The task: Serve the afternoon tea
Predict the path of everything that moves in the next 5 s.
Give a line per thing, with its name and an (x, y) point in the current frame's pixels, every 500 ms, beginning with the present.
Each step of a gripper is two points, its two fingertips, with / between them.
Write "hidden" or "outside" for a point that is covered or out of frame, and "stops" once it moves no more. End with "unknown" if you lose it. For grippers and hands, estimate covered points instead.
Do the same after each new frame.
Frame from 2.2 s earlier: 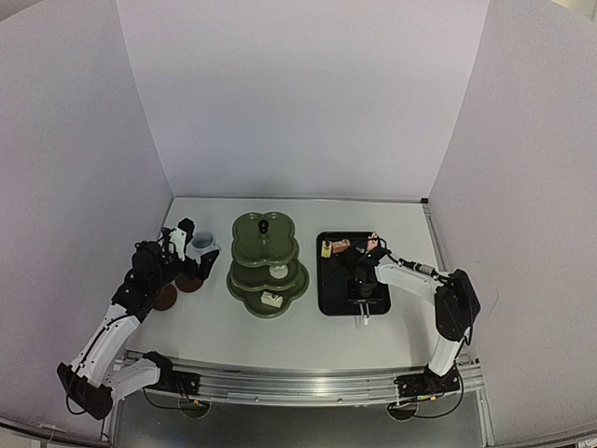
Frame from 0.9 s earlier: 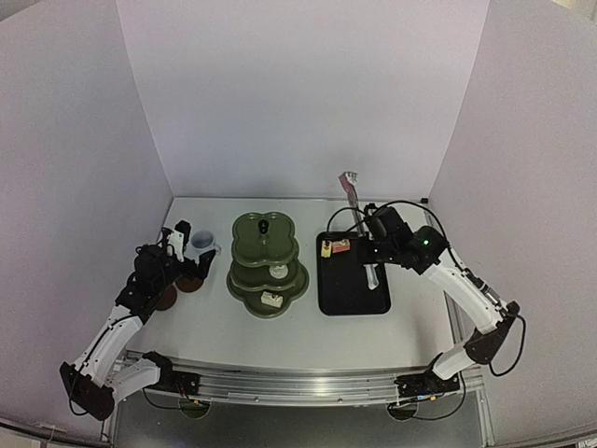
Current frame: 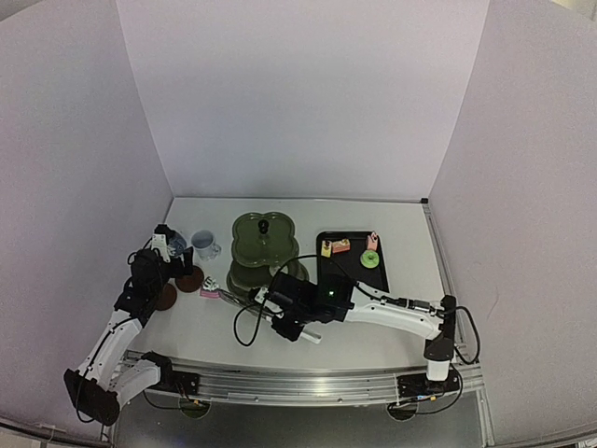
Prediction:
metal tongs: (263, 314) (275, 294) (276, 291) (275, 285) (273, 285) (272, 285) (276, 288) (294, 292) (322, 296) (341, 283) (341, 271)
pink cake slice with cream topping: (210, 288) (237, 262) hidden hidden hidden hidden hidden hidden (240, 283) stops
right gripper: (276, 325)/(281, 317) (283, 307)/(289, 300) (280, 302)/(287, 297) (277, 295)/(284, 290) (275, 296)/(283, 291) (272, 296)/(284, 289) (275, 300)/(289, 291) (295, 305)/(307, 295) (324, 309)/(336, 298) (343, 297)/(356, 289) (340, 285)/(353, 281)

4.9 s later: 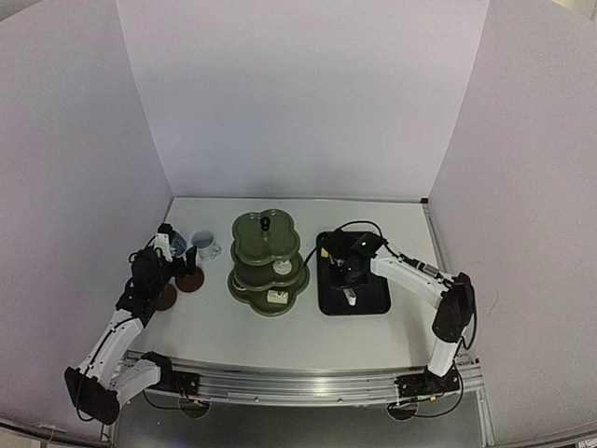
metal tongs: (341, 271) (341, 272) (337, 272) (338, 273) (336, 271) (333, 270) (332, 270) (319, 258) (267, 243) (276, 307) (290, 299)
yellow cake slice: (326, 249) (326, 249) hidden hidden hidden hidden hidden (301, 230) (214, 198) (229, 287) (249, 273)
right gripper: (340, 285)/(354, 281) (340, 285)/(353, 281) (336, 286)/(349, 282) (336, 286)/(349, 282) (333, 284)/(346, 281) (330, 282)/(342, 280) (330, 282)/(339, 281) (322, 274)/(330, 271) (282, 263)/(289, 256) (285, 315)/(289, 308) (296, 307)/(301, 301)

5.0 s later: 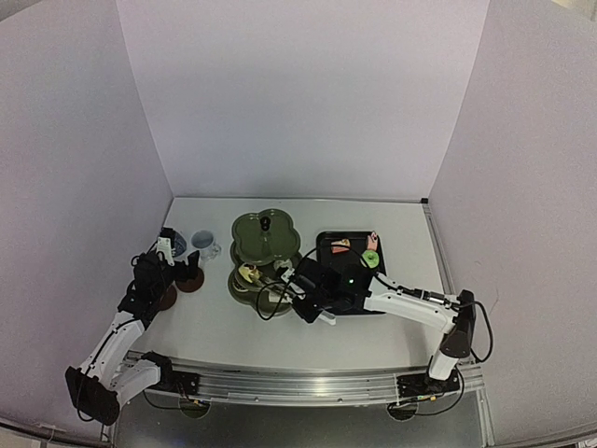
metal tongs: (290, 299) (293, 294) (292, 295) (290, 297) (289, 303) (288, 333) (285, 358) (285, 361) (285, 355) (269, 315) (233, 261)
yellow cake slice: (249, 273) (255, 268) (256, 270) (259, 270) (261, 270) (262, 271) (262, 271) (262, 271) (262, 271) (262, 271) hidden
left gripper: (168, 247)/(199, 251) (168, 247)/(199, 251) (168, 247)/(199, 251) (168, 247)/(199, 251) (168, 247)/(199, 251) (170, 247)/(201, 252) (174, 245)/(204, 253) (175, 245)/(205, 254) (178, 245)/(207, 255) (195, 253)/(215, 267) (218, 245)/(223, 266)
right gripper: (296, 307)/(301, 301) (297, 302)/(303, 296) (295, 302)/(300, 296) (291, 303)/(302, 292) (290, 303)/(305, 289) (289, 317)/(301, 302) (286, 342)/(293, 327) (286, 359)/(291, 345) (286, 362)/(293, 351) (277, 330)/(286, 320) (241, 284)/(252, 276)

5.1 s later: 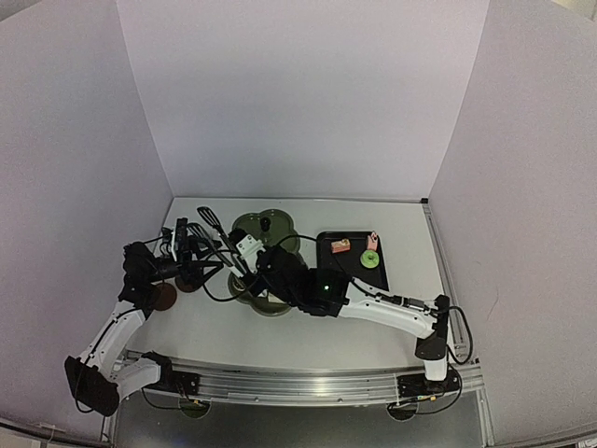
metal tongs: (228, 254) (222, 257) (221, 265) (221, 268) (213, 266) (214, 259) (213, 257) (245, 255) (298, 252) (369, 287) (353, 294)
left gripper: (221, 244)/(224, 265) (223, 241)/(224, 267) (222, 249)/(224, 258) (224, 249)/(225, 254) (224, 243)/(224, 250) (219, 232)/(221, 237) (218, 229)/(219, 234) (211, 222)/(217, 240) (206, 219)/(216, 245) stops
right gripper: (235, 278)/(247, 270) (230, 274)/(239, 265) (226, 277)/(234, 269) (226, 280)/(235, 269) (235, 273)/(246, 257) (213, 276)/(229, 254) (204, 270)/(215, 254) (240, 271)/(250, 259) (296, 269)/(307, 263) (365, 289)/(377, 288) (348, 295)/(360, 293)

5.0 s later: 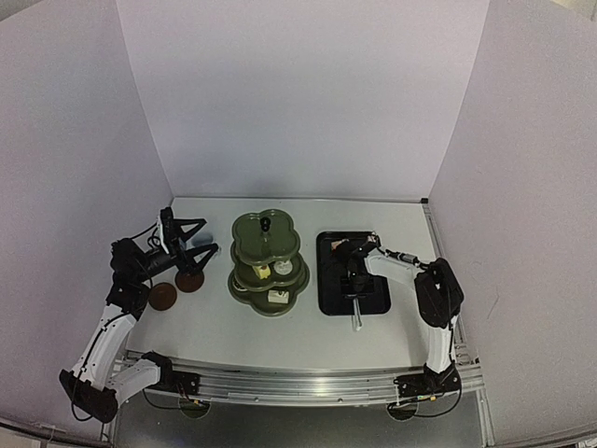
metal tongs: (353, 294) (351, 292) (349, 290) (347, 287) (348, 286) (351, 283) (367, 269) (376, 264) stops
right gripper: (348, 295)/(360, 293) (346, 298)/(359, 296) (345, 300)/(358, 299) (343, 303)/(356, 302) (343, 305)/(356, 304) (346, 303)/(359, 302) (364, 285)/(376, 284) (375, 278)/(386, 276) stops

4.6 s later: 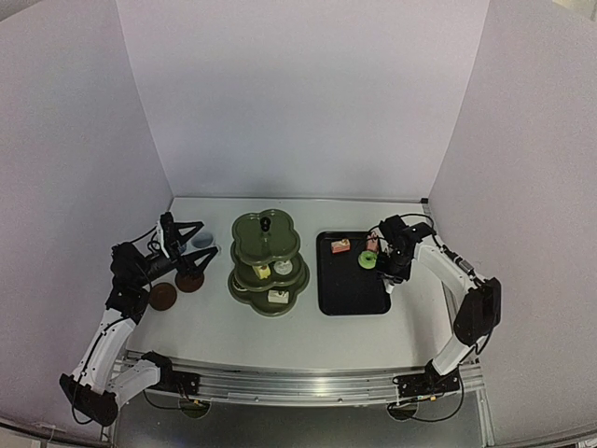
metal tongs: (380, 265) (376, 268) (374, 269) (372, 260) (338, 248) (310, 238) (309, 240) (310, 237) (326, 229) (378, 228) (380, 254)
green donut: (368, 259) (367, 259) (364, 257) (357, 248) (311, 229) (274, 214) (270, 217) stops
left gripper: (203, 223)/(217, 248) (203, 223)/(218, 248) (201, 223)/(217, 247) (197, 225)/(216, 247) (188, 237)/(211, 252) (181, 247)/(207, 257) stops
right gripper: (380, 278)/(392, 275) (376, 280)/(387, 277) (374, 281)/(384, 278) (374, 274)/(384, 270) (343, 262)/(351, 257) (317, 253)/(325, 247) (315, 255)/(324, 248) (314, 254)/(327, 245) (329, 248)/(342, 240) (375, 248)/(390, 245) (378, 272)/(391, 270)

